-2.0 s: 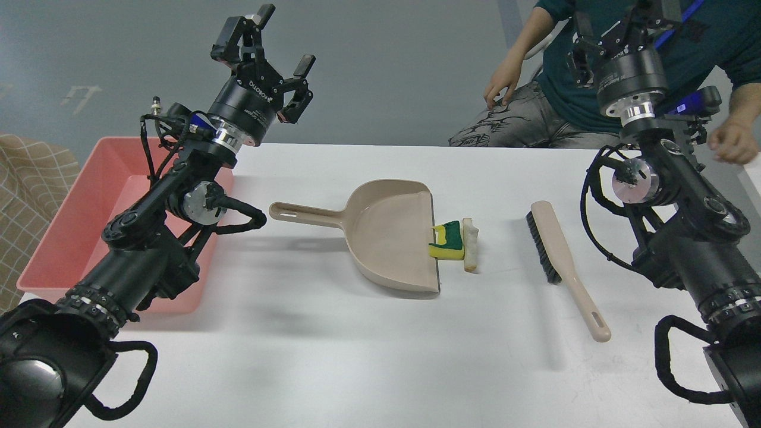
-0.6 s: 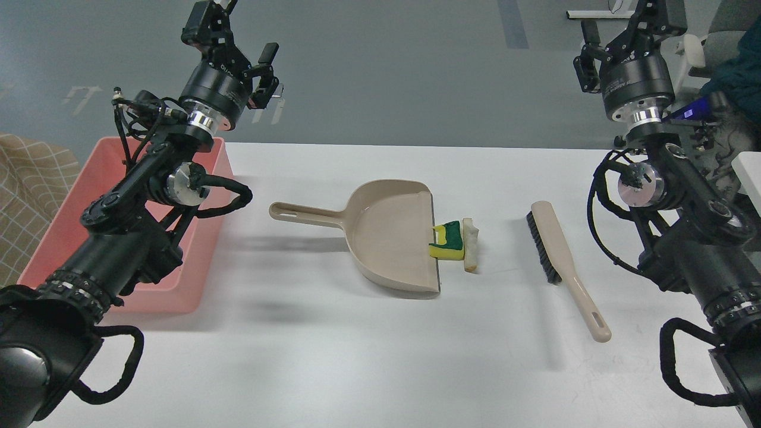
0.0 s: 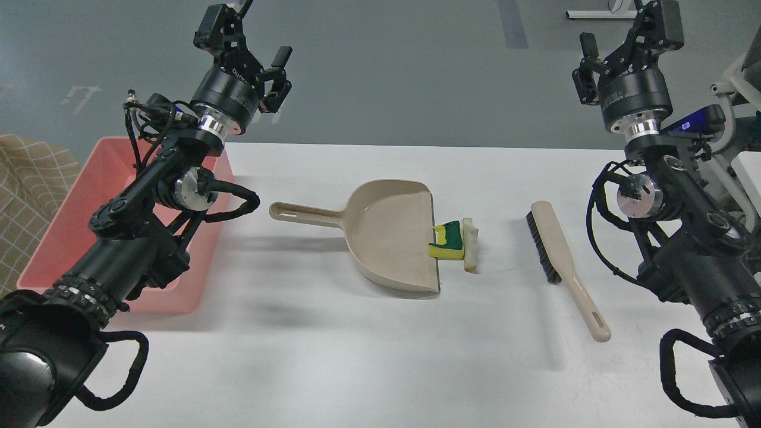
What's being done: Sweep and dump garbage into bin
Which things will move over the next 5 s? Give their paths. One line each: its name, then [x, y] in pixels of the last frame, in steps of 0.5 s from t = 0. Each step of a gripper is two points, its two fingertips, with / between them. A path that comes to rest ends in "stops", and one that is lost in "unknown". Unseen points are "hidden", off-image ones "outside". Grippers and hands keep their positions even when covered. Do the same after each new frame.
robot's left gripper: [245, 3]/[282, 49] [303, 66]/[314, 108] [307, 188]/[287, 198] [306, 222]/[287, 242] [294, 210]/[277, 235] [307, 195]/[290, 221] [303, 206]/[303, 206] [303, 201]/[303, 201] [304, 196]/[304, 196] stops
robot's right gripper: outside/[585, 34] outside/[575, 36] outside/[580, 34] outside/[579, 38] [631, 0]/[583, 44] outside/[584, 43] outside/[584, 43] outside/[601, 36] [628, 122]/[632, 159] [622, 252]/[649, 272] [582, 282]/[606, 293]

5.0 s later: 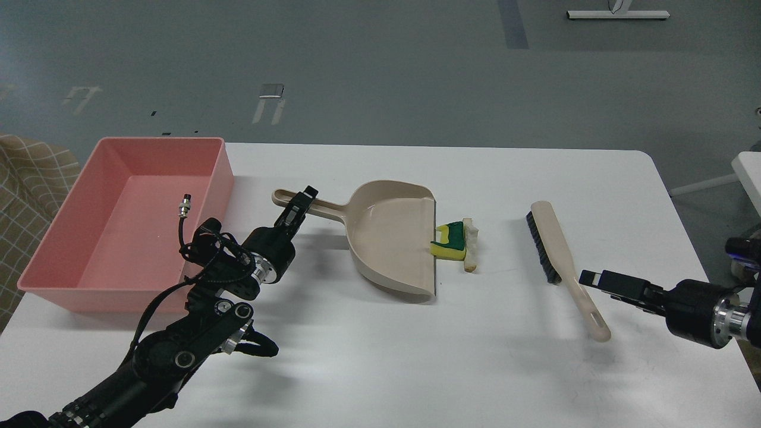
beige dustpan: [378, 234] [380, 233] [381, 232] [382, 232] [382, 232] [383, 232] [387, 231] [387, 233] [388, 233] [388, 230] [386, 202]
yellow-green sponge: [448, 241] [449, 241] [449, 241] [449, 241] [449, 241] [449, 241] [449, 241] [434, 241] [396, 233] [387, 228] [384, 204]
white bread piece: [471, 245] [471, 245] [471, 245] [471, 245] [471, 245] [471, 245] [470, 245] [453, 243] [420, 239] [419, 232] [425, 203]
beige hand brush: [564, 264] [564, 264] [564, 264] [564, 264] [570, 264] [560, 249] [509, 261] [468, 259] [434, 249] [442, 216] [546, 195]
robot's right gripper: [582, 282]/[605, 294] [572, 296]/[594, 307] [558, 300]/[581, 310] [558, 307]/[570, 311] [567, 314]/[567, 314] [560, 297]/[560, 297] [507, 315]/[507, 315] [435, 317]/[435, 317] [408, 303]/[408, 303] [412, 272]/[412, 272] [524, 222]/[524, 222]

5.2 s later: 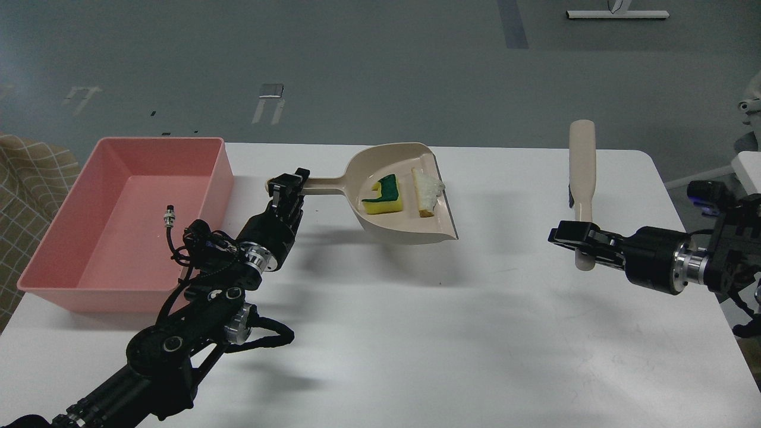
beige dustpan: [385, 191] [270, 143] [138, 135] [53, 174] [74, 165] [222, 151] [350, 151] [372, 194] [370, 214] [369, 218] [368, 222]
yellow-green sponge: [383, 195] [267, 147] [134, 138] [92, 190] [165, 220] [169, 214] stops
white bread piece: [427, 193] [318, 143] [195, 136] [150, 192] [195, 217] [194, 221] stops
beige hand brush: [583, 188] [581, 223] [571, 231] [562, 232] [557, 231] [559, 231] [561, 231] [557, 234] [554, 235] [553, 240] [552, 245]
robot's left gripper: [299, 174]/[299, 174] [182, 94]/[182, 94] outside outside outside outside [272, 83]/[272, 83] [299, 146]/[299, 146] [299, 156]/[297, 162] [303, 166]/[290, 195] [312, 212]/[296, 237]
robot's right gripper: [551, 243]/[551, 243] [545, 271]/[545, 271] [537, 277]/[537, 277] [529, 278]/[529, 278] [527, 276]/[527, 276] [529, 274]/[529, 274] [532, 277]/[532, 277] [529, 279]/[529, 279] [527, 281]/[527, 281] stops

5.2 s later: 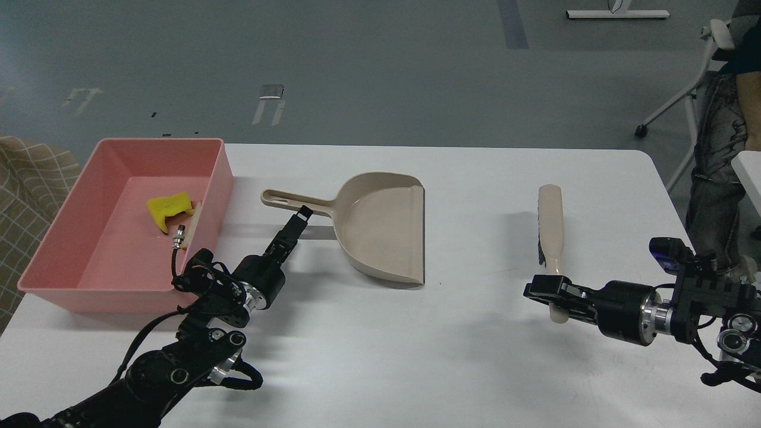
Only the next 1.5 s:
beige hand brush: [552, 247] [539, 255] [521, 260] [503, 264]
robot's left gripper: [301, 212]/[286, 236] [288, 188]/[278, 215] [286, 174]/[277, 201] [242, 73]/[248, 114]
robot's right gripper: [524, 294]/[524, 294] [518, 295]/[540, 312] [534, 292]/[560, 312] [574, 169]/[594, 195]

